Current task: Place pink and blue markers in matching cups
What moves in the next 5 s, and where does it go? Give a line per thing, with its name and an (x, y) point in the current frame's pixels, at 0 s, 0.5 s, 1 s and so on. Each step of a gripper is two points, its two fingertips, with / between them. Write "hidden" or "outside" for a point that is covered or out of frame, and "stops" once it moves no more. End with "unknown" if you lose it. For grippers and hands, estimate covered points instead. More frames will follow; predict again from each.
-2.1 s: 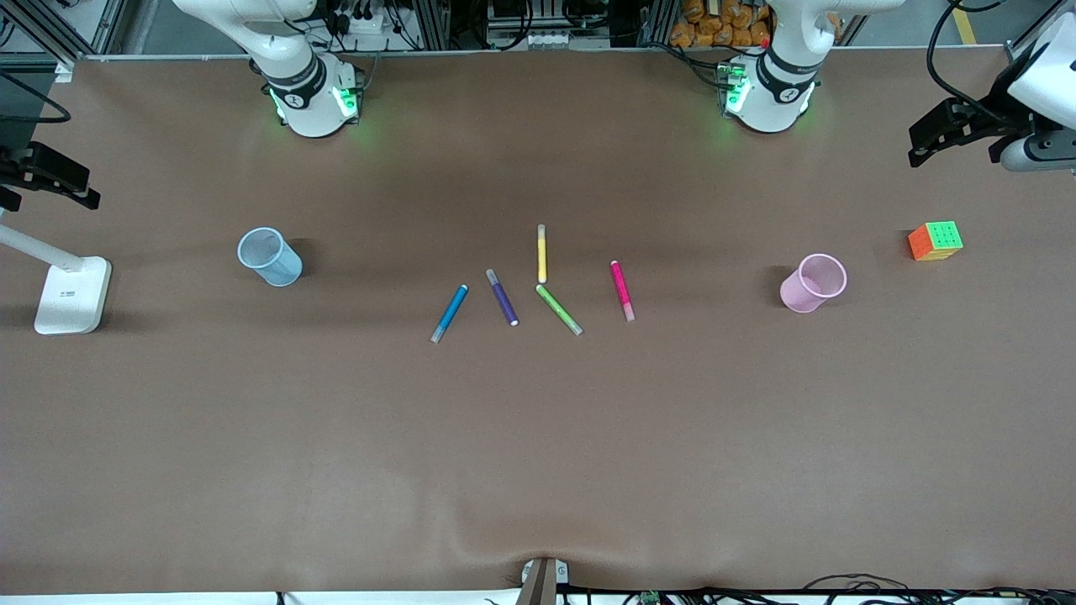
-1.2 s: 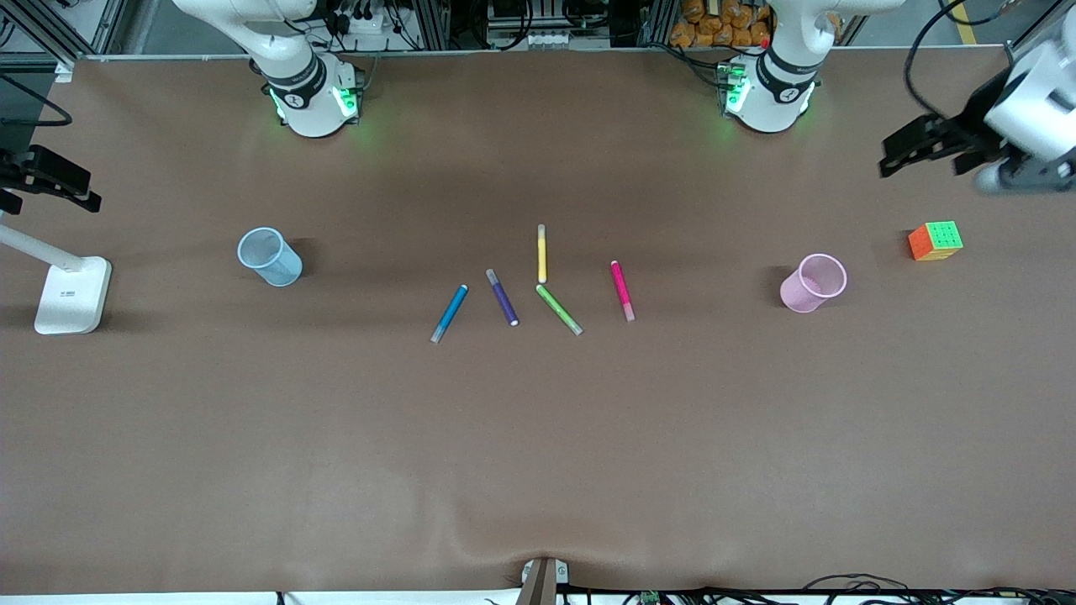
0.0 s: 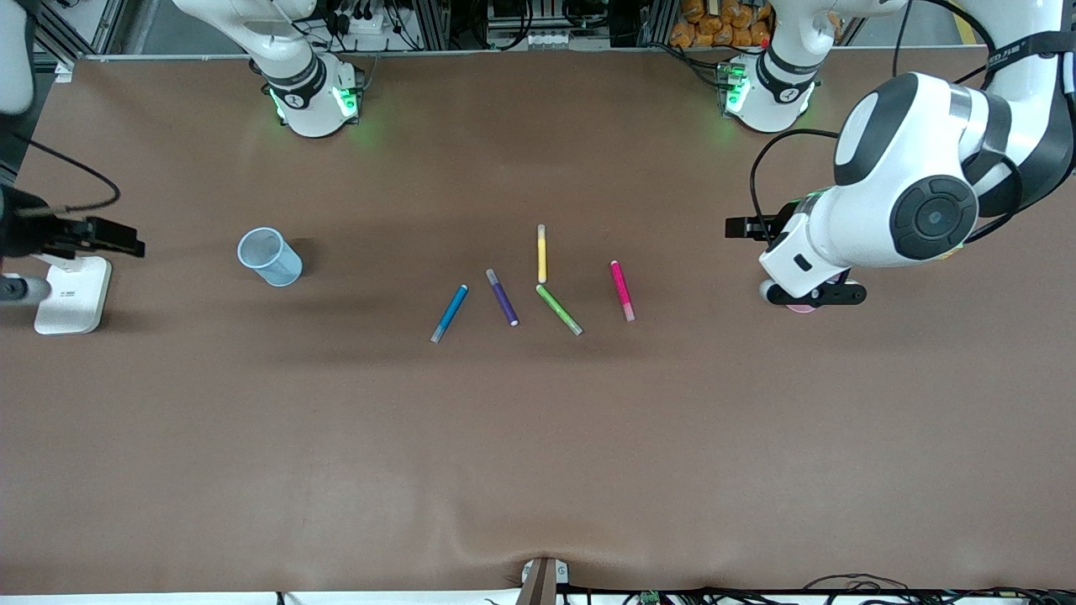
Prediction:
blue marker: (449, 313) (449, 313) (449, 313) (449, 313) (449, 313) (449, 313) (449, 313) (449, 313) (449, 313) (410, 308) (326, 297)
robot's left gripper: (737, 232)/(795, 232) (736, 234)/(794, 233) (715, 245)/(770, 244) (648, 274)/(698, 269) (612, 285)/(659, 276) (605, 299)/(648, 288) (615, 299)/(648, 290) (618, 303)/(644, 295) (614, 304)/(638, 295) (621, 302)/(629, 299) (633, 310)/(640, 307)
robot's right gripper: (76, 253)/(140, 250) (95, 273)/(156, 272) (151, 294)/(209, 296) (243, 315)/(293, 323) (331, 321)/(376, 334) (389, 326)/(420, 338) (420, 328)/(444, 338) (431, 326)/(449, 333) (437, 330)/(443, 333) (425, 330)/(433, 332) (337, 325)/(345, 324)

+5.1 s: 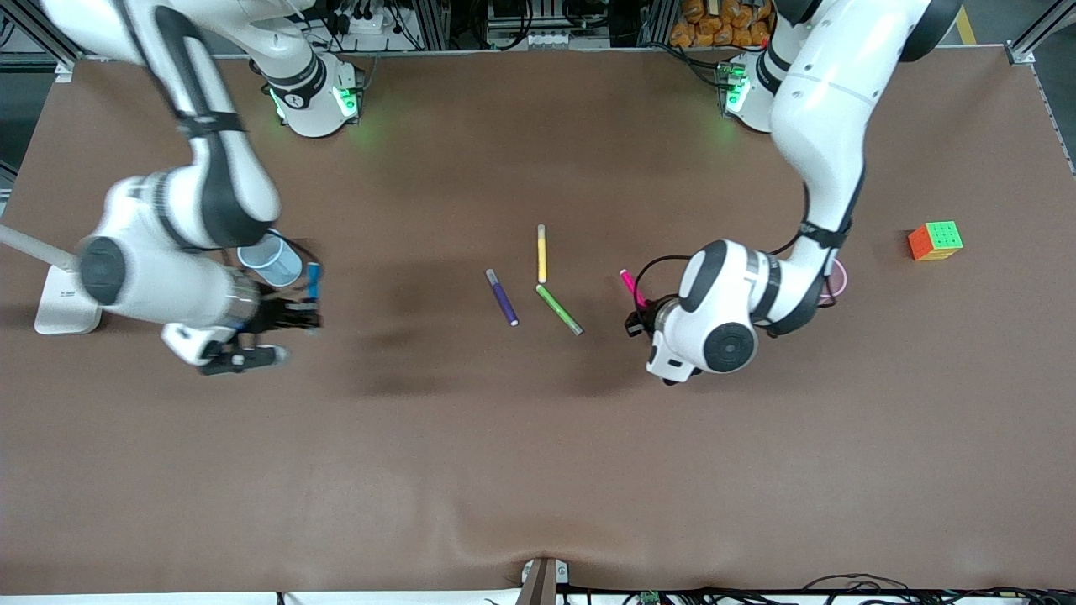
blue marker: (313, 296) (259, 276) (246, 257) (250, 255) (255, 255) (260, 256) stops
pink marker: (639, 297) (652, 288) (660, 279) (695, 278) (732, 278) (768, 275) (802, 265) (839, 257) (877, 250) stops
robot's left gripper: (639, 310)/(646, 306) (654, 304)/(661, 300) (662, 294)/(670, 290) (694, 288)/(701, 283) (729, 287)/(737, 283) (788, 293)/(797, 287) (814, 280)/(823, 274) (843, 273)/(853, 268) (882, 261)/(893, 256) (902, 252)/(912, 248) (885, 265)/(895, 261)
robot's right gripper: (314, 323)/(322, 322) (240, 292)/(246, 287) (252, 271)/(256, 264) (271, 253)/(273, 245) (270, 258)/(272, 250) (271, 265)/(272, 257) (257, 276)/(262, 243) (214, 291)/(223, 250) (127, 280)/(153, 251) (79, 259)/(137, 252) (55, 221)/(119, 233)

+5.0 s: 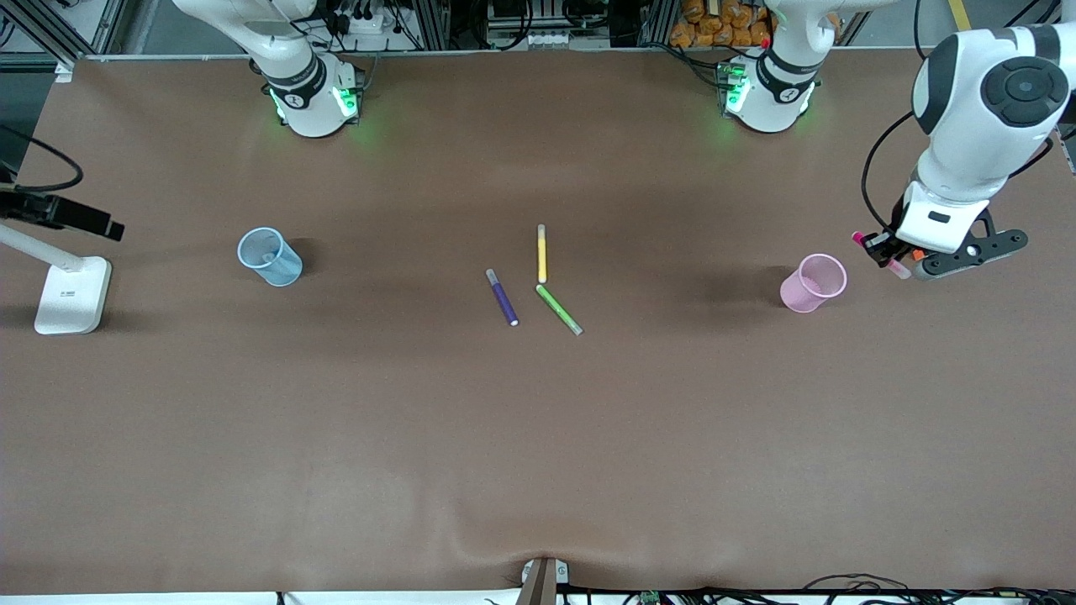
pink marker: (881, 255) (871, 265) (860, 269) (854, 270) (848, 272) (843, 276) (837, 279) (831, 282) (823, 284) stops
robot's left gripper: (885, 265)/(895, 261) (875, 274)/(884, 271) (864, 277)/(873, 274) (862, 278)/(871, 275) (851, 280)/(860, 277) (848, 283)/(857, 281) (842, 288)/(850, 285) (835, 289)/(843, 287) (829, 289)/(836, 287) (820, 291)/(844, 284) (816, 293)/(859, 281)
robot's right gripper: (55, 220)/(119, 233) (65, 188)/(130, 199) (71, 188)/(139, 190) (49, 184)/(120, 187) (44, 194)/(114, 198) (39, 204)/(106, 211) (34, 202)/(102, 210) (56, 202)/(124, 206) stops

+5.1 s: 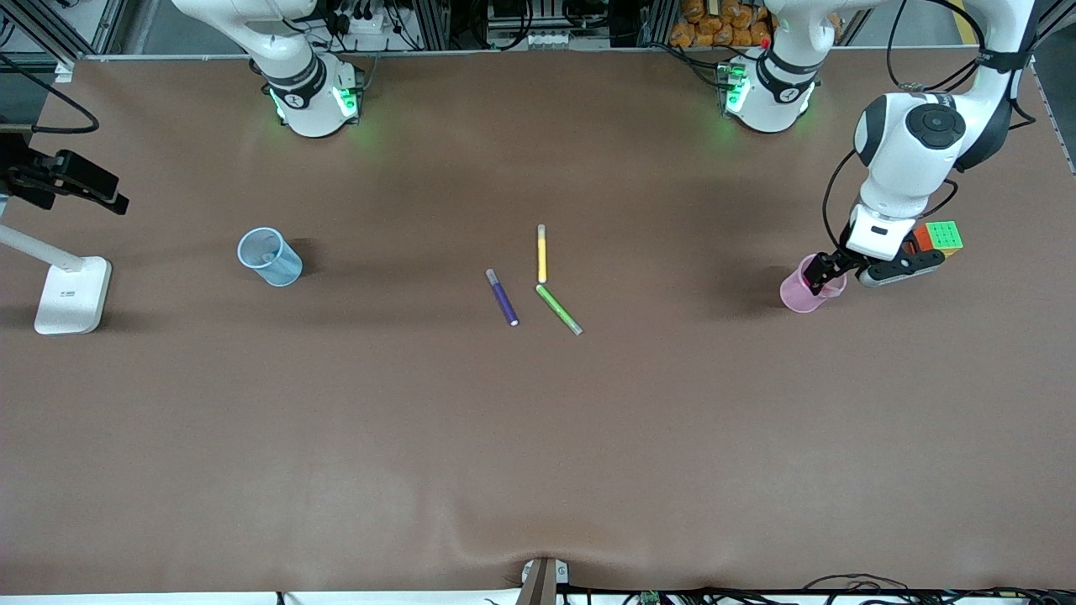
robot's left gripper: (817, 294)/(860, 282) (826, 293)/(870, 279) (847, 291)/(896, 275) (860, 289)/(912, 273) (867, 283)/(921, 268) (873, 271)/(928, 258) (879, 258)/(935, 244) (879, 245)/(936, 232) (906, 230)/(973, 221) (934, 218)/(1006, 210) (923, 196)/(996, 190)

